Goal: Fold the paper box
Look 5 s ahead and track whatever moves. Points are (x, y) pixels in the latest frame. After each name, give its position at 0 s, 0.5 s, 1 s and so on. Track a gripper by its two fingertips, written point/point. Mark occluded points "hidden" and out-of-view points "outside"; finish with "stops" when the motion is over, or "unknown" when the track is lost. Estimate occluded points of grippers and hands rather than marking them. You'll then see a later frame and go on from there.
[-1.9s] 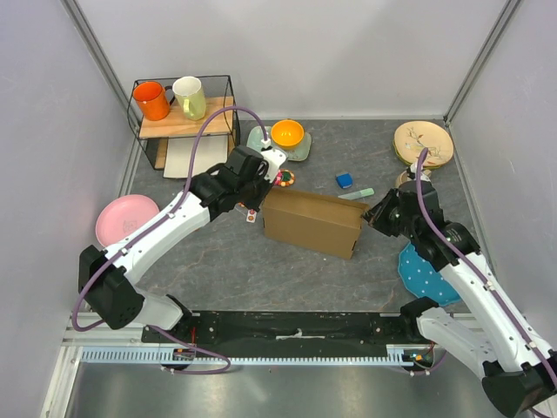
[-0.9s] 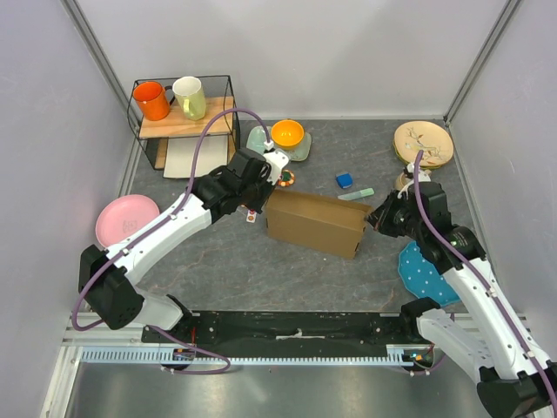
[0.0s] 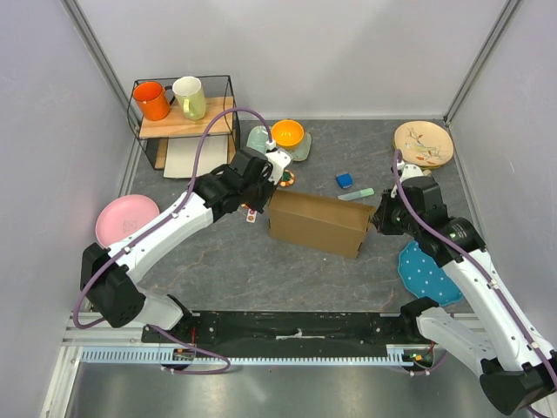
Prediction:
brown cardboard box: (319, 223) (321, 224) (321, 224) (317, 222) (313, 220) (309, 220) (308, 219) (308, 218) (311, 219) stops
robot's left gripper: (266, 198)/(266, 198) (270, 203)/(270, 203) (271, 205)/(271, 205) (272, 202)/(272, 202) (265, 201)/(265, 201) (257, 201)/(257, 201) (255, 198)/(255, 198) (254, 196)/(254, 196) (262, 198)/(262, 198) (265, 204)/(265, 204) (265, 204)/(265, 204)
robot's right gripper: (373, 219)/(373, 219) (376, 218)/(376, 218) (375, 218)/(375, 218) (373, 217)/(373, 217) (369, 218)/(369, 218) (363, 217)/(363, 217) (362, 216)/(362, 216) (361, 216)/(361, 216) (364, 215)/(364, 215) (364, 215)/(364, 215) (365, 218)/(374, 218)

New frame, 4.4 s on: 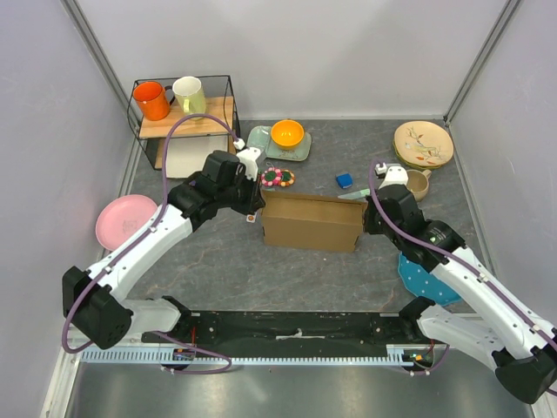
robot's left gripper: (265, 204)/(265, 204) (265, 204)/(265, 204) (265, 204)/(265, 204) (265, 204)/(265, 204) (262, 195)/(268, 197) (262, 197)/(266, 199) (261, 208)/(261, 209) (264, 210)/(264, 210) (266, 211)/(266, 211) (268, 211)/(268, 211) (259, 215)/(264, 217)

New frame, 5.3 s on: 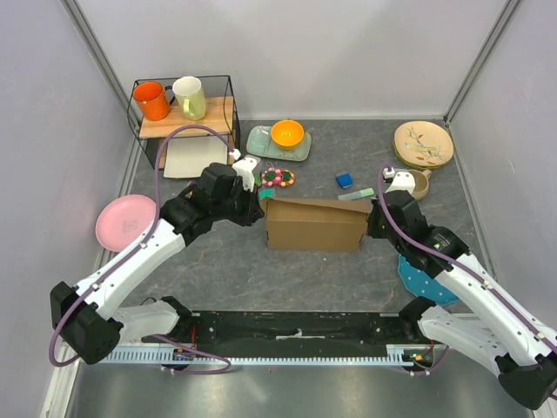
robot's left gripper: (263, 213)/(263, 213) (266, 212)/(266, 212) (268, 212)/(268, 212) (267, 212)/(267, 212) (255, 210)/(266, 214) (262, 205)/(266, 207) (267, 207)/(267, 207) (269, 207)/(269, 207) (263, 209)/(263, 209) (253, 205)/(260, 208) (247, 201)/(261, 208)

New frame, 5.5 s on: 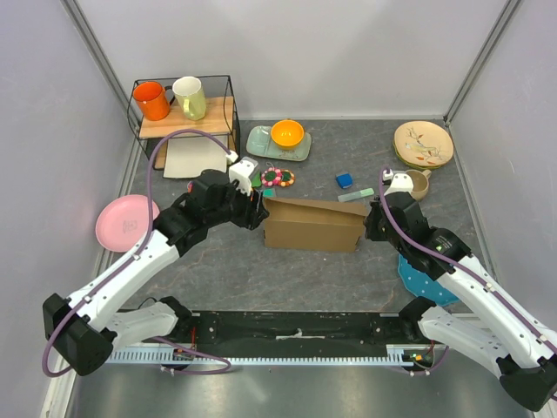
robot's left gripper: (255, 205)/(268, 212) (263, 205)/(268, 208) (262, 204)/(262, 204) (263, 206)/(263, 206) (265, 207)/(265, 207) (262, 206)/(262, 206) (262, 207)/(262, 207) (263, 207)/(263, 207) (268, 211)/(268, 211) stops

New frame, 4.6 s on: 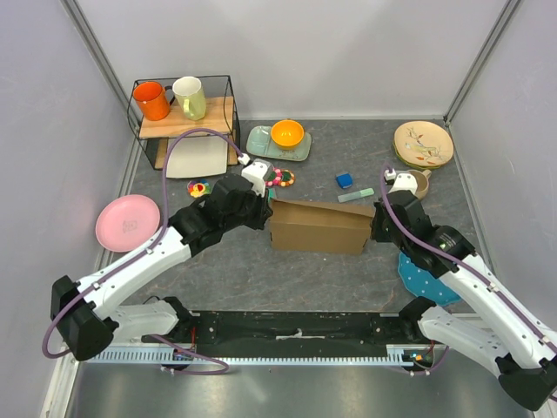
brown cardboard box: (321, 226) (319, 226) (319, 225) (320, 215) (320, 217) (319, 217) (319, 217) (316, 216) (315, 214) stops
robot's left gripper: (272, 212)/(272, 212) (270, 208)/(270, 208) (270, 207)/(270, 207) (271, 205)/(271, 205) (268, 203)/(276, 206) (272, 203)/(272, 203) (271, 200)/(271, 200) (265, 198)/(265, 198) stops
robot's right gripper: (372, 223)/(372, 223) (373, 218)/(373, 218) (373, 217)/(373, 217) (375, 207)/(375, 207) (373, 207)/(373, 207) (373, 207)/(373, 207) (373, 208)/(373, 208) (371, 209)/(371, 209) stops

